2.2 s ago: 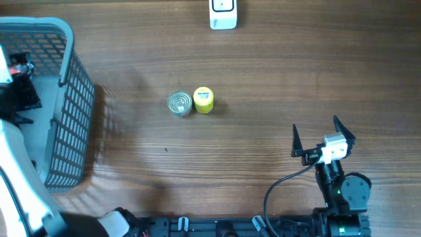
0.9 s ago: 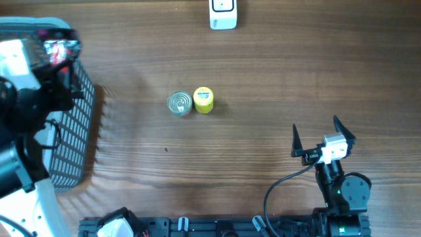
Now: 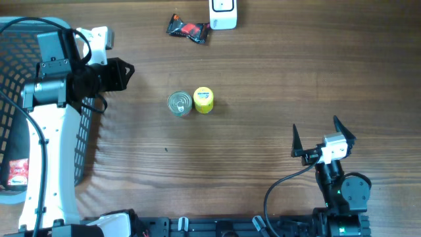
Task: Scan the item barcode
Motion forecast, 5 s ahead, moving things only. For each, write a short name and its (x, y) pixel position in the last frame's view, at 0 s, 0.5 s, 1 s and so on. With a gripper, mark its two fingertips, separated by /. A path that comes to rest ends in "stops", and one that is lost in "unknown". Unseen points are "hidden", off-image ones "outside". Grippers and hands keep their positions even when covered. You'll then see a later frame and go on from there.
robot's left gripper: (127, 70)/(132, 69) (126, 68)/(132, 68) (116, 69)/(141, 67) (115, 69)/(146, 67) (119, 37)/(154, 35) (15, 47)/(55, 20) outside outside/(30, 100) outside/(20, 116) outside/(10, 91) outside/(17, 118)

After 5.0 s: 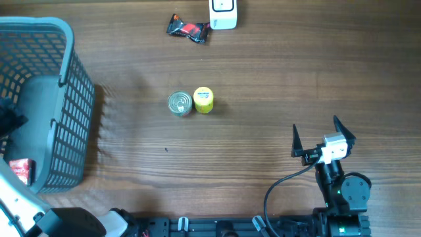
robot's left gripper: outside/(17, 118) (0, 165)/(36, 143) (2, 167)/(41, 151) (4, 181)/(42, 170) outside/(34, 168) outside/(35, 169) outside/(36, 162) (10, 168)/(44, 159) (19, 165)/(39, 160) (14, 167)/(46, 159) (20, 165)/(52, 155)

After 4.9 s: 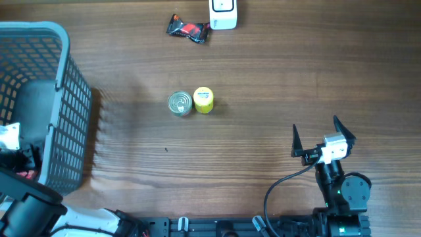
robot's left gripper: (19, 165)/(51, 156) (25, 155)/(56, 143) (20, 171)/(47, 148) (5, 167)/(31, 140) (14, 163)/(34, 133) (15, 194)/(29, 161) (23, 196)/(34, 164) (23, 194)/(33, 162) (22, 193)/(29, 165) (21, 195)/(27, 164) (19, 185)/(21, 164)

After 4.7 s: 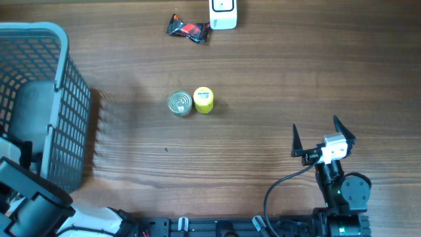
small red and white pack: hidden hidden hidden hidden (25, 94) (119, 81) (173, 92) hidden hidden hidden hidden
robot's left gripper: (19, 192)/(23, 161) (19, 182)/(21, 166) (24, 183)/(26, 169) outside (4, 87)/(11, 74) (117, 81)/(128, 73) (181, 119)/(196, 118) (201, 108)/(216, 111) (213, 127)/(227, 132) (225, 117)/(238, 122) (214, 116)/(242, 125)

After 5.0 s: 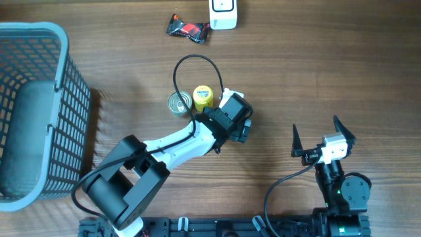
robot's left gripper: (214, 116)/(242, 125) (231, 111)/(262, 123) (218, 96)/(254, 106) (141, 85)/(184, 79) (114, 96)/(155, 82) (53, 111)/(98, 86) (14, 139)/(59, 107) (9, 149)/(52, 114) (9, 152)/(51, 117) (12, 151)/(54, 117) (13, 152)/(55, 118)
robot's right gripper: (295, 125)/(332, 117) (295, 125)/(332, 117) (294, 124)/(331, 116) (272, 138)/(295, 133) (266, 102)/(287, 104) (250, 102)/(263, 98) (229, 100)/(258, 92) (216, 80)/(246, 75) (193, 96)/(220, 85) (193, 101)/(220, 90) (189, 106)/(215, 92)

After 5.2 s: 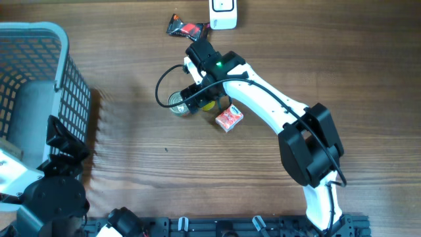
yellow gum bottle: (205, 100) (205, 100) (205, 100) (208, 106) (206, 115) (204, 122) (203, 128) (202, 134) (205, 132) (199, 111) (208, 64)
robot's left gripper: (13, 151)/(56, 118) (15, 153)/(58, 120) (17, 153)/(60, 121) (20, 152)/(63, 121) (22, 151)/(66, 121) (25, 151)/(68, 121) (25, 151)/(68, 121) (28, 150)/(71, 121) (28, 150)/(71, 121) (31, 149)/(74, 122) (43, 148)/(86, 122)
robot's right gripper: (189, 105)/(214, 91) (193, 105)/(211, 94) (196, 101)/(211, 93) (202, 106)/(217, 100) (196, 112)/(214, 109) (191, 126)/(208, 128) (186, 131)/(203, 137) (192, 130)/(210, 138) (195, 129)/(212, 138) (189, 107)/(205, 113) (209, 64)/(224, 64)

